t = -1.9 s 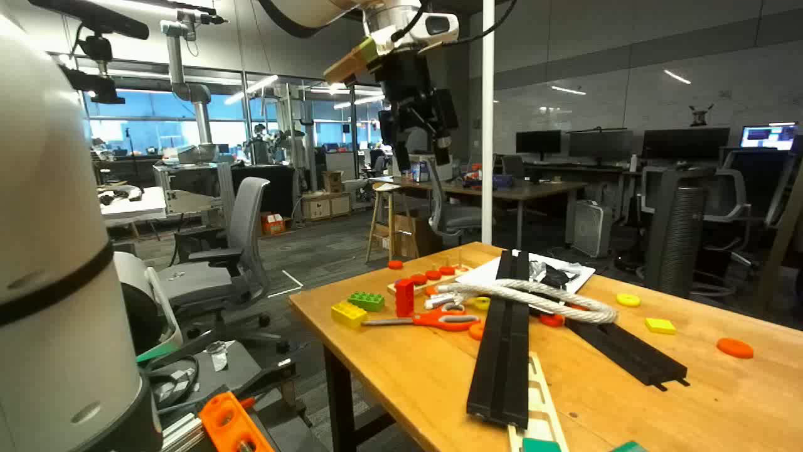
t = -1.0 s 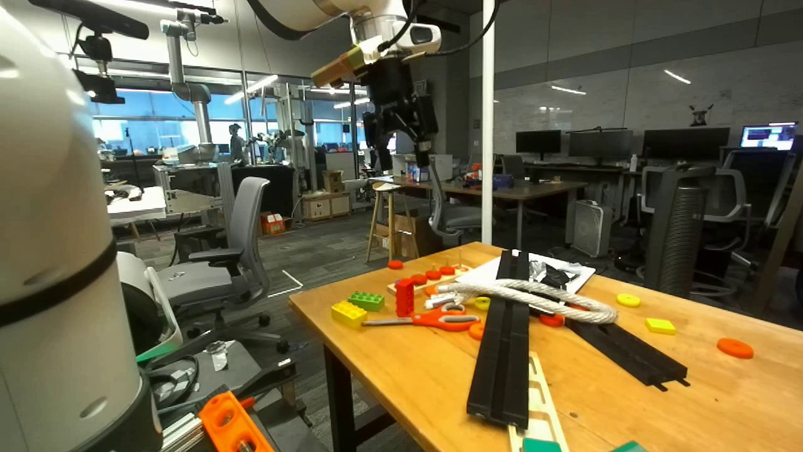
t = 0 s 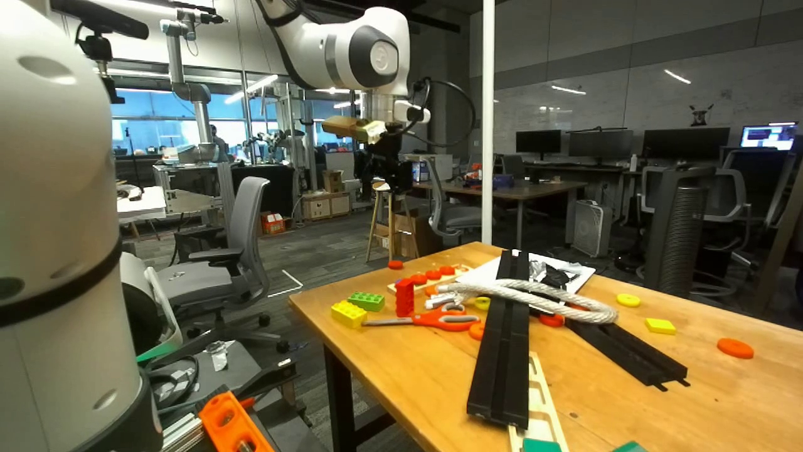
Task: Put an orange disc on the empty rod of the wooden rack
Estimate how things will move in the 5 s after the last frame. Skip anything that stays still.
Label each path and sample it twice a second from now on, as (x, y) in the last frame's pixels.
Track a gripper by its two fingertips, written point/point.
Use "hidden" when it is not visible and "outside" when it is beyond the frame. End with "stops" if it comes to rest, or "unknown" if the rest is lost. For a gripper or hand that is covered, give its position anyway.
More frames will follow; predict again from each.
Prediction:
gripper: (396, 210)/(368, 200) (404, 230)/(379, 218) (402, 244)/(378, 231) (394, 251)/(372, 240) (404, 256)/(381, 246) (405, 263)/(383, 254) (407, 267)/(385, 257) (409, 269)/(387, 259) (409, 270)/(389, 261) (406, 270)/(396, 265) (410, 267)/(400, 262)

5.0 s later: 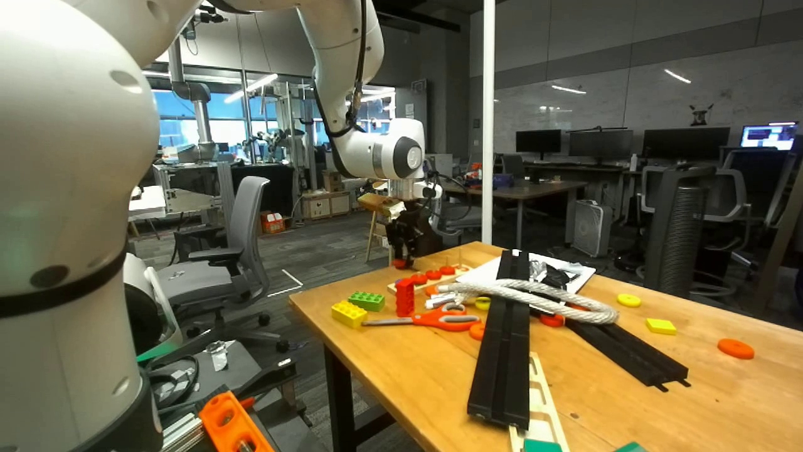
orange disc: (400, 264) (419, 234) (433, 232) (446, 233) (458, 237) (462, 241) stops
gripper: (410, 267)/(400, 262) (429, 238)/(419, 234) (445, 233)/(435, 229) (456, 238)/(446, 233) (470, 241)/(460, 235) (472, 246)/(463, 241) stops

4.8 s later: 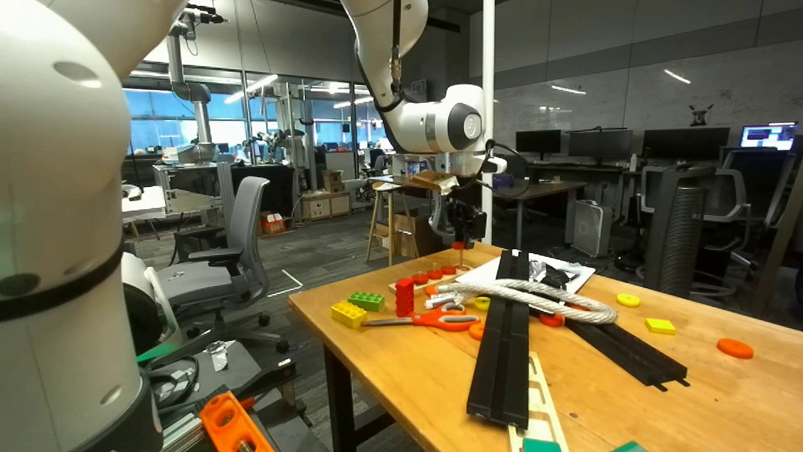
orange disc: (459, 245) (460, 248) (460, 251) (460, 260) (460, 267) stops
gripper: (470, 251)/(460, 246) (472, 251)/(462, 246) (471, 257)/(462, 251) (469, 264)/(460, 258) (474, 264)/(455, 252) (484, 237)/(465, 226) (486, 187)/(468, 179) (475, 171)/(466, 160) (449, 199)/(449, 181) (388, 180)/(375, 172) (337, 147)/(317, 150)

